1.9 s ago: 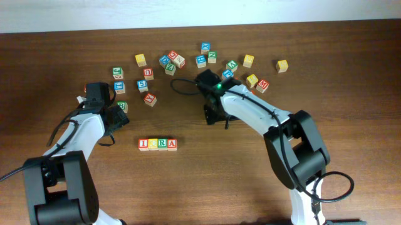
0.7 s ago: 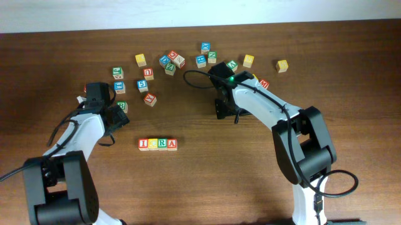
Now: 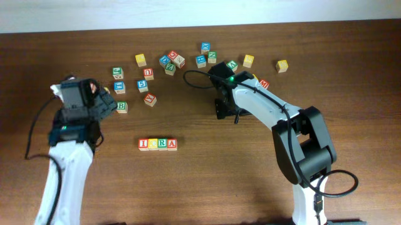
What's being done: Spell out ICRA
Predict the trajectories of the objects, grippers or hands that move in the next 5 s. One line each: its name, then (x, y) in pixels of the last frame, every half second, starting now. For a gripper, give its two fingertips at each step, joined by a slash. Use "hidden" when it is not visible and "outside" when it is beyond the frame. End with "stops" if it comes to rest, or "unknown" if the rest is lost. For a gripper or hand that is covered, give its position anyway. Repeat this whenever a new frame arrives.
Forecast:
robot's left gripper: (74, 116)/(102, 97) (57, 111)/(87, 88) (54, 107)/(83, 85) (66, 141)/(93, 122) (72, 149)/(97, 132) (76, 156)/(102, 138) (76, 157)/(101, 139) stops

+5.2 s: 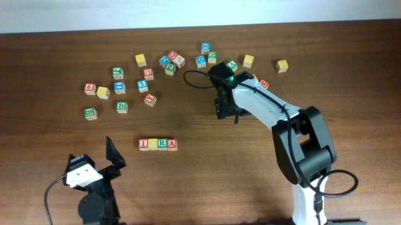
robot's right gripper: (228, 112)/(254, 108) (232, 110)/(259, 107) (252, 131)/(280, 131) (254, 124)/(281, 126) (258, 95)/(287, 102) (288, 92)/(318, 98) (299, 93)/(329, 98) (302, 97)/(332, 101) (316, 115)/(344, 115) (310, 126)/(337, 125) (292, 126)/(319, 128)

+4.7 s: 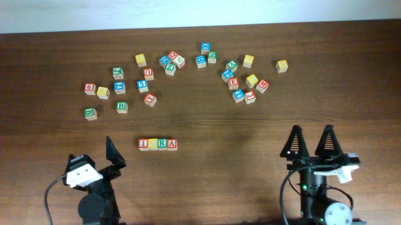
robot's right gripper: (297, 126)/(324, 126) (282, 131)/(310, 135) (281, 132)/(309, 137) (282, 132)/(309, 137) (272, 138)/(306, 133) (269, 139)/(302, 132) (269, 139)/(302, 132) (278, 136)/(312, 132) (281, 135)/(316, 133) stops

